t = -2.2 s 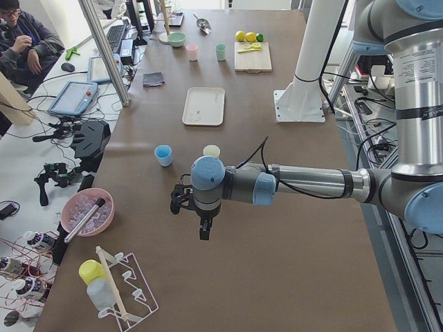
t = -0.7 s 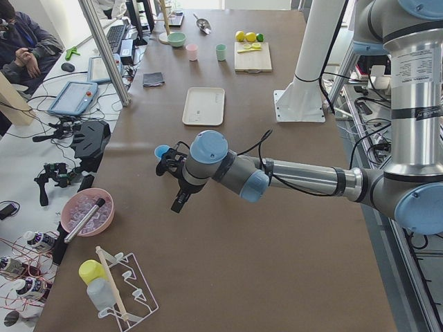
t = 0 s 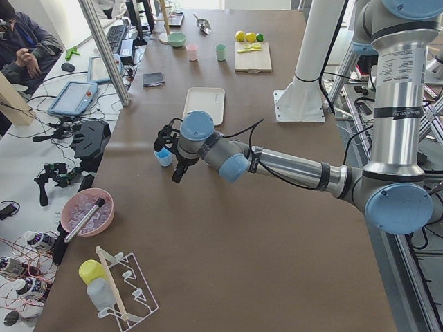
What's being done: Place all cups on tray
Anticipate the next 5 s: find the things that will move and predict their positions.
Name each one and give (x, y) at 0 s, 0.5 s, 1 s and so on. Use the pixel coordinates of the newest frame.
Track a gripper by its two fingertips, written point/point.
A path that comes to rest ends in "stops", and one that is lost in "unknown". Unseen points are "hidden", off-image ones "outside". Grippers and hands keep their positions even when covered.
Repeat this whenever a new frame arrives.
pale yellow cup: hidden (211, 155) (211, 154) (211, 152) (210, 150) (210, 130) (210, 112) (213, 112) (215, 113) (215, 113) hidden
robot's left gripper: (178, 178)/(189, 158) (198, 171)/(204, 152) (206, 167)/(210, 151) (207, 168)/(210, 156) (209, 159)/(210, 158) (203, 130)/(203, 130) (210, 116)/(210, 115) (212, 116)/(212, 115) (205, 115)/(207, 104) (195, 136)/(202, 122) (194, 151)/(202, 137)
robot's right gripper: outside (213, 11)/(213, 5) (212, 16)/(212, 10) (211, 17)/(212, 10) (211, 17)/(212, 10) (211, 17)/(212, 11) (211, 18)/(212, 12) (210, 19)/(211, 12) (205, 20)/(206, 14) (201, 30)/(202, 24) (196, 41)/(197, 35)

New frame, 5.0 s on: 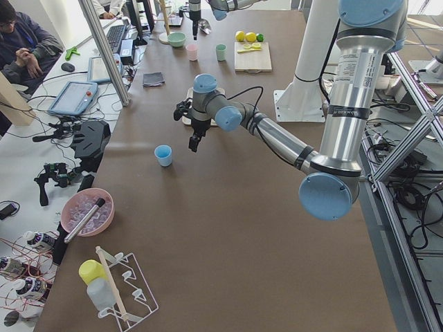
pink cup: (192, 52) (192, 52) (192, 52) (189, 54) (187, 60) (190, 72) (193, 83) (194, 88) stops
robot's left gripper: (194, 151)/(202, 137) (194, 155)/(203, 141) (194, 156)/(202, 142) (193, 157)/(201, 143) (191, 159)/(200, 145) (191, 159)/(200, 145) (191, 159)/(200, 145) (185, 156)/(193, 142) (165, 156)/(172, 141) (154, 164)/(160, 148) (157, 165)/(162, 152)
robot's right gripper: (196, 41)/(197, 35) (193, 48)/(193, 42) (195, 53)/(195, 50) (192, 52)/(192, 52) (188, 62)/(189, 61) (195, 81)/(195, 81) (197, 87)/(198, 85) (191, 80)/(197, 74) (196, 55)/(201, 47) (205, 33)/(207, 26) (211, 27)/(213, 20)

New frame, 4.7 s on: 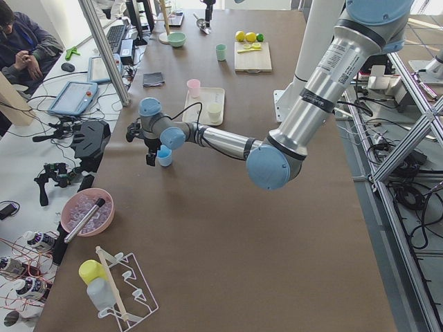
blue cup: (163, 156) (164, 150) (164, 145) (180, 124) (190, 115) (194, 113) stops
robot's left gripper: (153, 166)/(159, 151) (160, 165)/(164, 155) (162, 157)/(163, 156) (174, 130)/(174, 130) (194, 118)/(194, 118) (193, 118)/(193, 116) (184, 115)/(187, 102) (176, 132)/(183, 118) (176, 140)/(184, 126) stops
robot's right gripper: (208, 29)/(210, 22) (213, 27)/(214, 20) (217, 28)/(217, 21) (220, 27)/(220, 21) (220, 29)/(220, 22) (219, 29)/(219, 22) (218, 30)/(218, 23) (217, 39)/(218, 33) (217, 50)/(218, 44) (218, 48)/(219, 43) (220, 47)/(221, 41)

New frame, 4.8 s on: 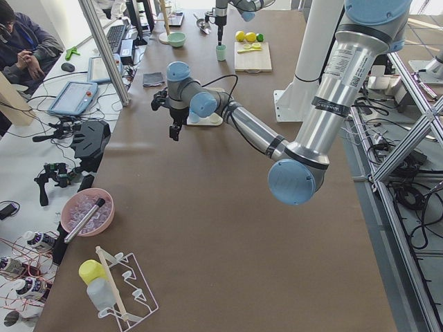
green cup: (221, 52) (221, 52) (221, 53) (219, 57) (217, 70) (214, 83) (213, 89) stops
robot's left gripper: (176, 141)/(184, 126) (177, 141)/(184, 126) (177, 141)/(184, 127) (177, 142)/(185, 127) (177, 142)/(185, 127) (177, 141)/(185, 127) (177, 141)/(185, 127) (173, 149)/(182, 134) (170, 189)/(183, 172) (190, 226)/(202, 206) (201, 241)/(210, 218)
robot's right gripper: (220, 47)/(220, 41) (221, 49)/(222, 43) (223, 51)/(223, 49) (218, 52)/(218, 51) (215, 64)/(215, 64) (215, 83)/(215, 83) (211, 85)/(214, 81) (202, 59)/(206, 52) (207, 21)/(207, 14) (227, 6)/outside (232, 8)/(231, 2)

